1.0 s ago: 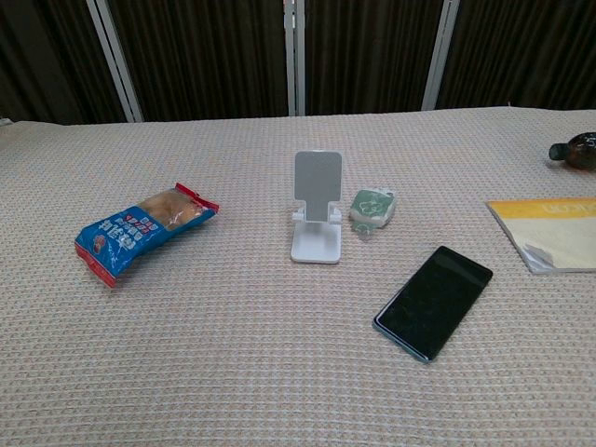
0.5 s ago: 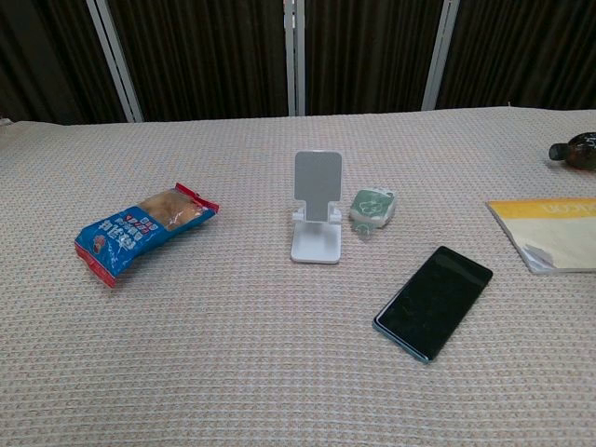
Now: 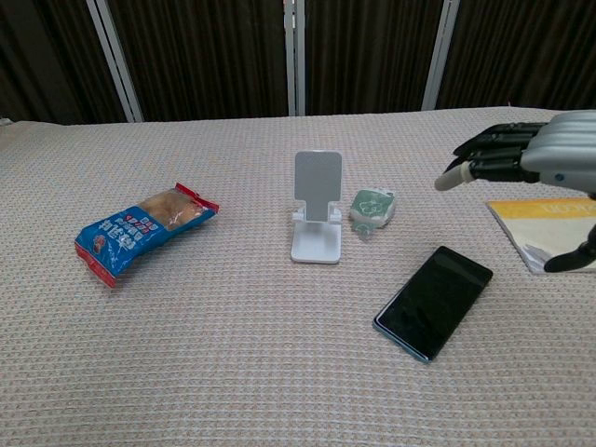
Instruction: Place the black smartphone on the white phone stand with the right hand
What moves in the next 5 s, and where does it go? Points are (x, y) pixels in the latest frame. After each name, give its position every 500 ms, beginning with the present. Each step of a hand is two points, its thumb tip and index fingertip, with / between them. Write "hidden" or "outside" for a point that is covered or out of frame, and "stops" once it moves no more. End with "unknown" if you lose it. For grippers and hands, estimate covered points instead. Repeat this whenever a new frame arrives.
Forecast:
black smartphone: (434, 303) (434, 303) (435, 304) (442, 292) (427, 222) (359, 126) (301, 98) (316, 129) (319, 146) (311, 152) (315, 156)
silver five-fingered robot hand: (547, 267)/(438, 184) (499, 304)/(408, 251) (477, 318)/(396, 285) (476, 304)/(402, 274) (462, 234)/(382, 209) (389, 148)/(306, 134) (326, 138)/(251, 137) (342, 165)/(276, 173) (345, 180)/(280, 187) (340, 184)/(277, 190) (357, 180)/(286, 172)

